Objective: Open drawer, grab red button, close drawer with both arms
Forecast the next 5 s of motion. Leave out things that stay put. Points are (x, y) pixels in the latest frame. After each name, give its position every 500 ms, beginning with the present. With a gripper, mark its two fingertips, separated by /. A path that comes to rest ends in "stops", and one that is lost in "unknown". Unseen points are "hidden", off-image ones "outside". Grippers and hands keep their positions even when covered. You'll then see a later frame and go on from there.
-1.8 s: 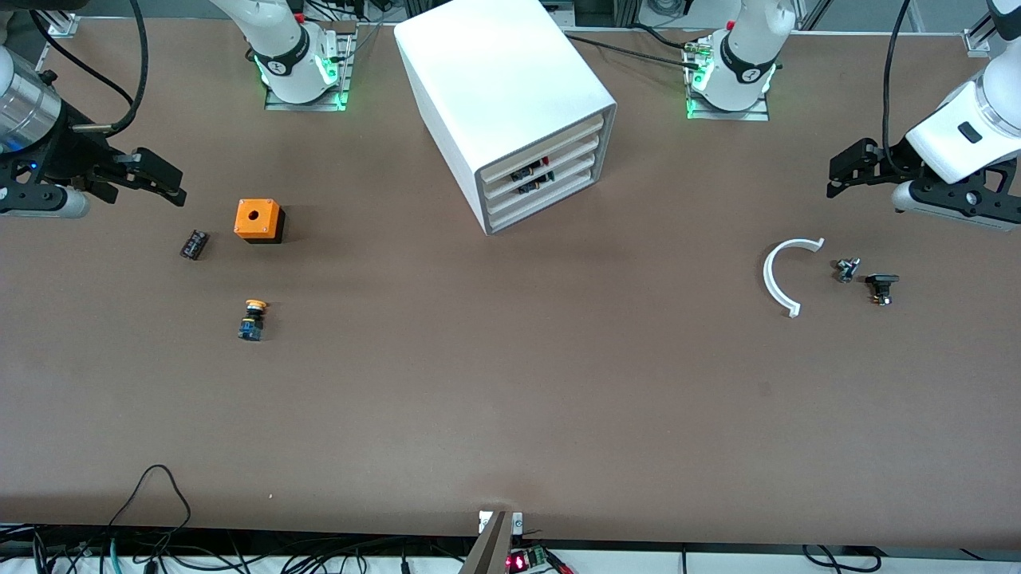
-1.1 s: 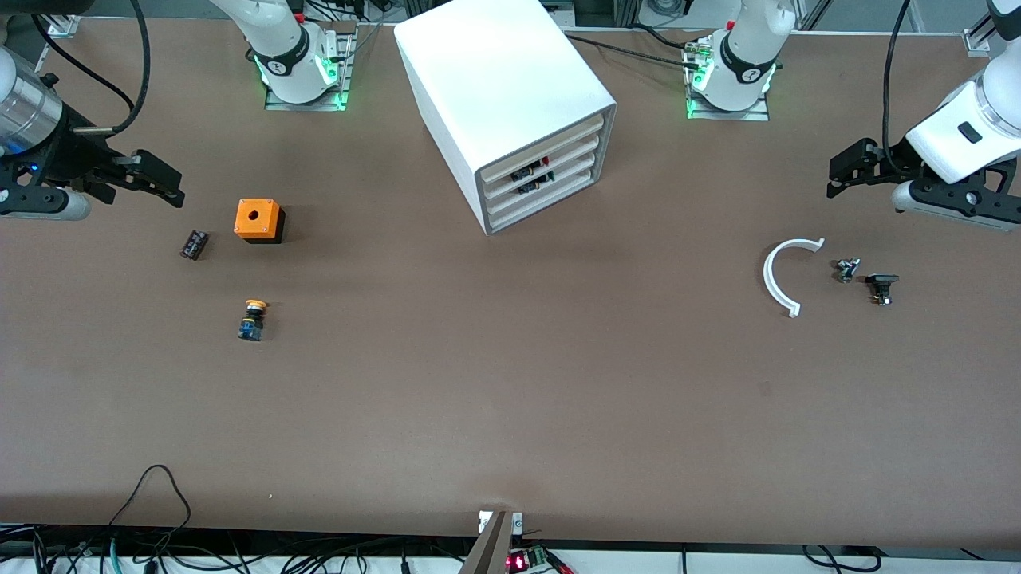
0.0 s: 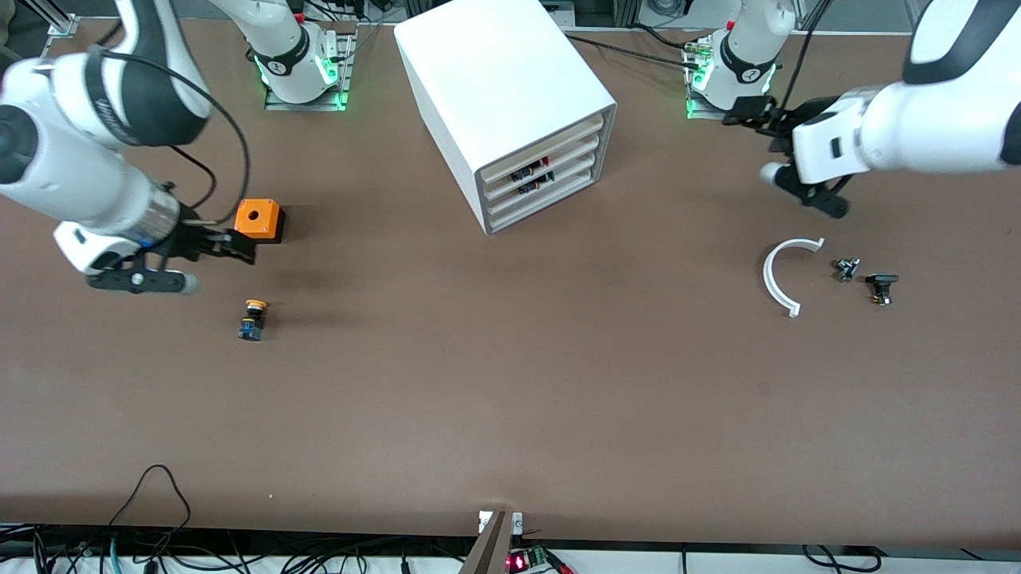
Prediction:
red push button: (530, 169) (530, 169) (530, 169) (530, 169) (530, 169) (530, 169) (531, 173) (539, 191) (563, 229) stops
white drawer: (528, 132) (528, 132) (528, 132) (528, 132) (528, 132) (528, 132) (530, 137) (538, 154) (561, 193) stops
robot's left gripper: (727, 118)/(770, 143) (650, 148)/(675, 177) (590, 157)/(601, 180) (582, 160)/(588, 178) (570, 154)/(575, 171) (564, 150)/(568, 162) (565, 154)/(566, 158) (580, 183)/(581, 187) (602, 222)/(603, 226) (607, 222)/(612, 238) (631, 208)/(642, 233)
robot's right gripper: (195, 256)/(248, 259) (250, 260)/(299, 272) (302, 264)/(347, 285) (330, 267)/(371, 296) (353, 271)/(388, 306) (367, 275)/(397, 315) (387, 274)/(411, 319) (439, 257)/(463, 301) (488, 245)/(514, 287) (522, 234)/(549, 272) (538, 223)/(563, 260)

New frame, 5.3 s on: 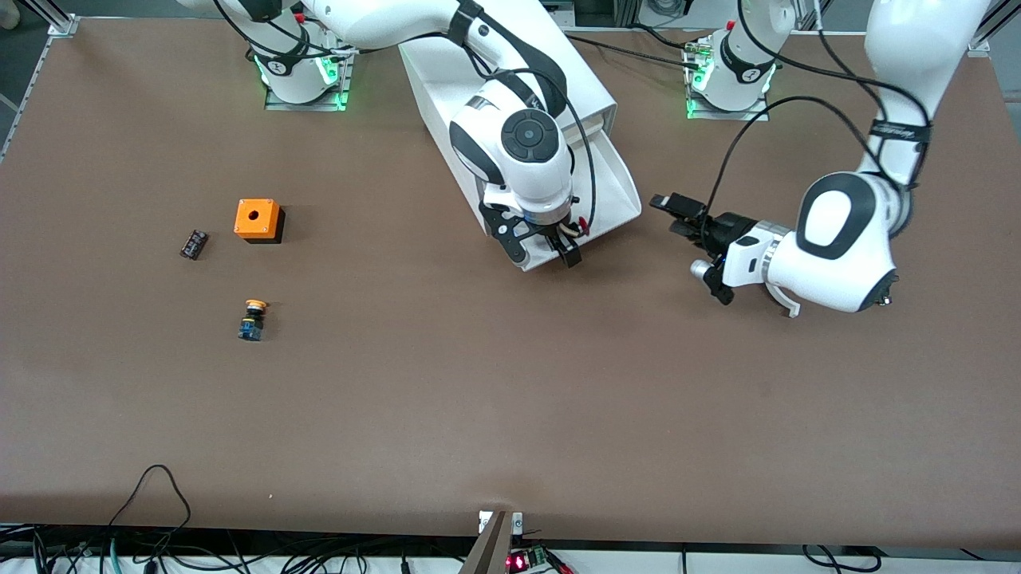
red push button: (566, 233) (564, 234) (530, 252) (496, 270) (447, 286) (383, 299) (320, 313) (290, 320) stops
white drawer: (565, 196) (565, 196) (565, 196) (565, 196) (564, 195) (562, 193) (561, 191) (551, 174) (540, 154) (532, 140) (528, 132)
robot's left gripper: (653, 200)/(671, 223) (693, 193)/(729, 210) (744, 211)/(794, 226) (777, 230)/(835, 241) (694, 272)/(747, 264) (604, 277)/(646, 260) (584, 261)/(624, 242) (560, 234)/(599, 215) (543, 205)/(582, 187) (533, 190)/(572, 173) (532, 184)/(571, 167)
robot's right gripper: (541, 223)/(566, 259) (546, 233)/(561, 255) (550, 239)/(561, 254) (494, 270)/(509, 284) (405, 303)/(425, 312) (300, 327)/(320, 330) (279, 339)/(298, 339) (277, 335)/(295, 335) (274, 335)/(297, 334) (245, 342)/(289, 340) (203, 312)/(254, 311)

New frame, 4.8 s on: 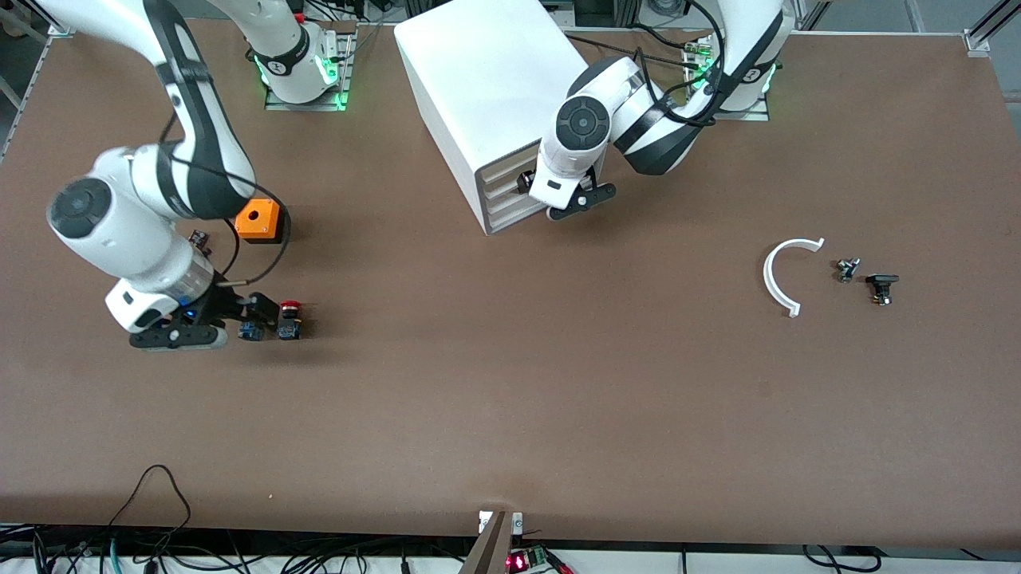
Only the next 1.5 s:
robot's left gripper: (531, 184)/(570, 167) (552, 191)/(594, 175) (632, 223)/(686, 215) (739, 253)/(800, 261)
robot's right gripper: (223, 329)/(271, 327) (179, 285)/(234, 285) (152, 238)/(211, 238) (114, 206)/(178, 205)

